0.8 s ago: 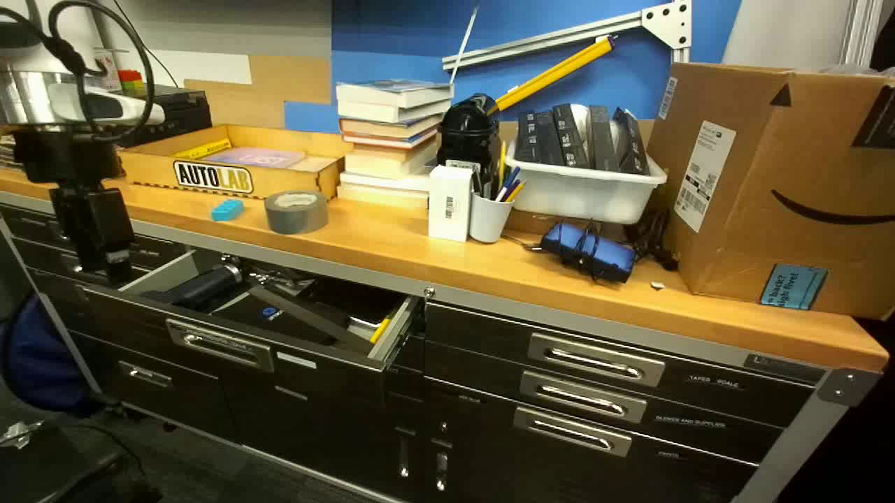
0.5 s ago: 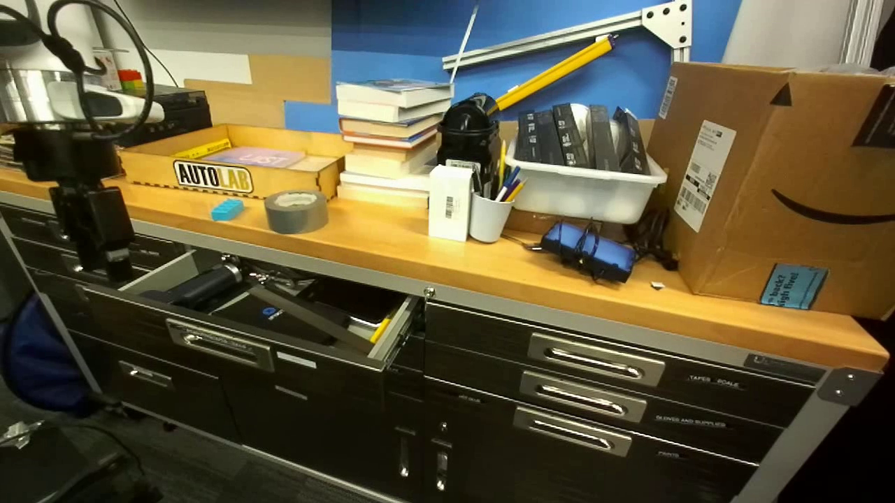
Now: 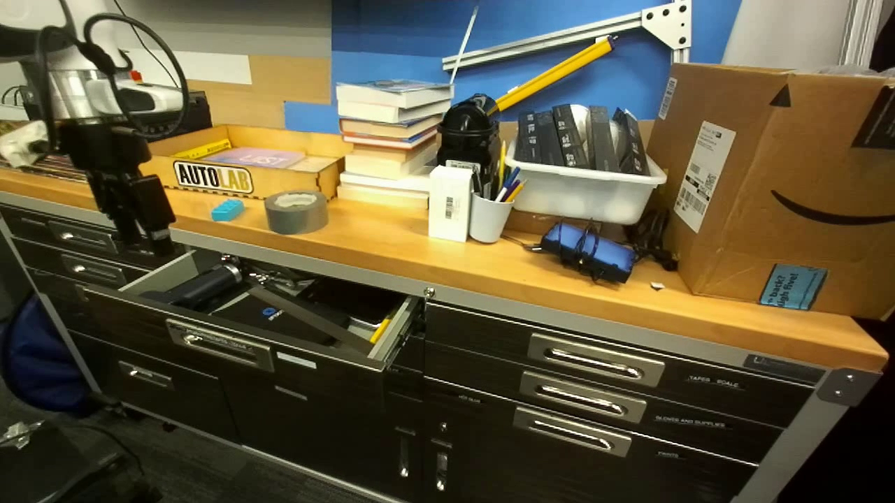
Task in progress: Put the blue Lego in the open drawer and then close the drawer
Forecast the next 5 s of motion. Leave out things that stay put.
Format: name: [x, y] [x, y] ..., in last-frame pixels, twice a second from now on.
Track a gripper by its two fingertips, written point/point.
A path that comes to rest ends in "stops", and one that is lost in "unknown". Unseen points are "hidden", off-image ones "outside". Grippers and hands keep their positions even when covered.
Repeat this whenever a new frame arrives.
blue Lego brick: [227, 210] [227, 210] [229, 208] [235, 204] [235, 204] [235, 204] [217, 239] [197, 277] [244, 310] [255, 314] [256, 314]
gripper: [165, 255]/[135, 245] [211, 216]/[173, 207] [224, 216]/[186, 212] [248, 202]/[212, 201] [255, 201]/[220, 200] [252, 209]/[229, 208] [230, 218]/[215, 217] [200, 274]/[188, 270] [246, 306]/[237, 296] [234, 315]/[216, 289] [179, 362]/[150, 336]

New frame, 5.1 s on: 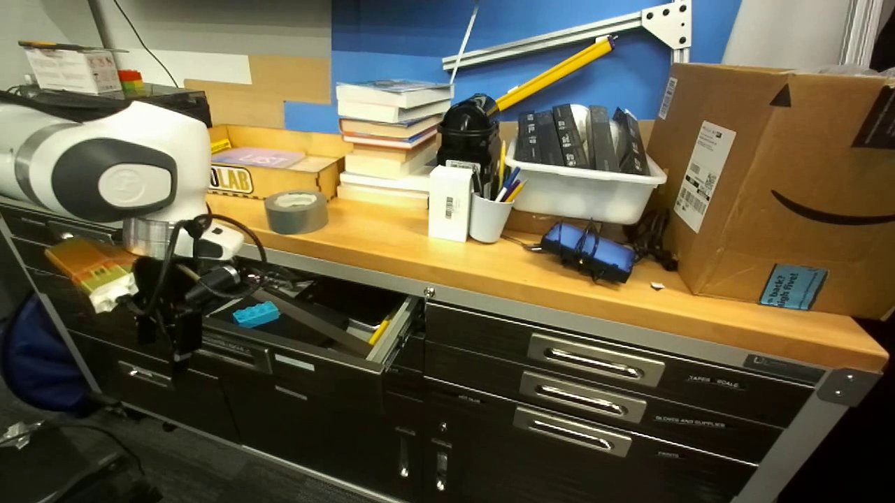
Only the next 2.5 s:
blue Lego brick: [256, 314] [262, 310] [295, 281] hidden hidden hidden
black drawer with metal handle: [263, 323] [269, 318] [295, 303] [299, 300] [302, 297] [305, 295]
gripper: [178, 369]/[148, 344] [193, 382]/[166, 360] [235, 346]/[220, 324] [267, 326]/[259, 305] [234, 301]/[220, 282] [158, 261]/[129, 247]

